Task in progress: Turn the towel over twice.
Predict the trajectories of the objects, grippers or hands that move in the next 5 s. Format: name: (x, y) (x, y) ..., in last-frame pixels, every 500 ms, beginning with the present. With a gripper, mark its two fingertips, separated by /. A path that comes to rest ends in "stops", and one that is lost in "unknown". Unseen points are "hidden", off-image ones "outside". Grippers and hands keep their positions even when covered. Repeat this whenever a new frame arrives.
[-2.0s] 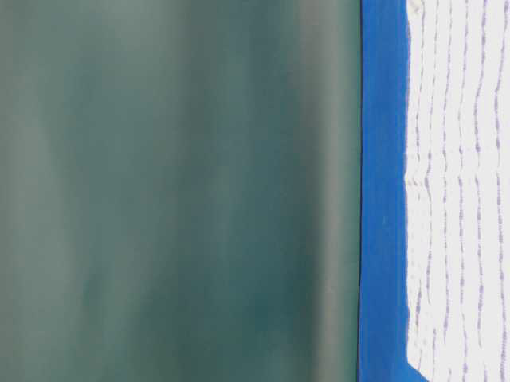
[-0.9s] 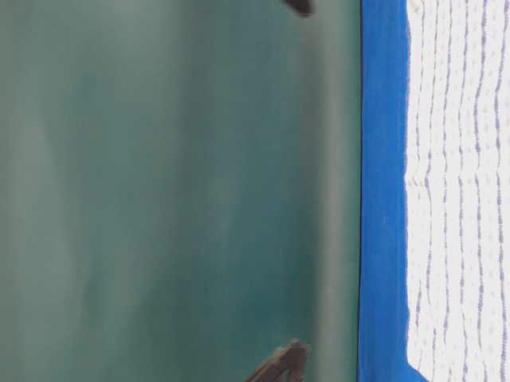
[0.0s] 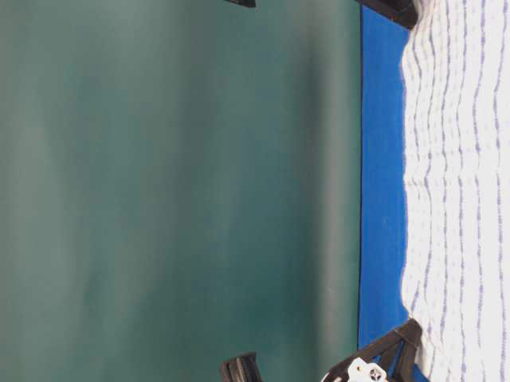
white towel with blue stripes: (461, 189) (461, 189) (422, 189) (338, 189) (284, 183) (293, 185) (381, 188) (442, 190) (455, 192) stops
left gripper: (419, 329)/(413, 321) (414, 326)/(408, 321) (327, 323)/(323, 319) (221, 308)/(217, 304) (155, 307)/(149, 303) (186, 341)/(180, 337) (278, 377)/(272, 375) outside outside outside outside
right gripper: (417, 21)/(411, 28) (413, 17)/(408, 22) (333, 31)/(329, 36) (226, 53)/(222, 58) (163, 46)/(158, 51) (177, 8)/(172, 12) outside outside outside outside outside

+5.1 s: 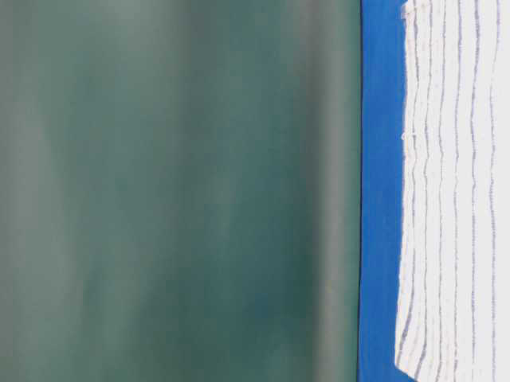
white towel with blue stripes: (457, 193) (457, 193) (457, 193) (457, 193) (457, 193) (457, 193) (455, 193) (410, 191) (343, 191) (283, 194) (286, 190)
left gripper: outside outside outside (372, 351)/(365, 345) (411, 333)/(405, 326) (414, 327)/(408, 321) (406, 325)/(400, 319) (307, 321)/(302, 317) (236, 311)/(231, 307) (176, 315)/(170, 310) (190, 334)/(183, 328)
right gripper: outside outside outside (368, 11)/(361, 18) (414, 17)/(409, 24) (419, 19)/(415, 25) (412, 20)/(408, 26) (333, 29)/(329, 34) (250, 49)/(247, 54) (183, 51)/(179, 56) (189, 13)/(185, 18)

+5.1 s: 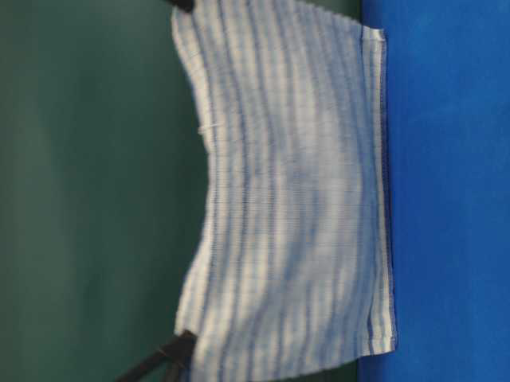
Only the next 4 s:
white towel with blue stripes: (288, 189) (384, 185) (408, 186) (432, 188) (457, 190) stops

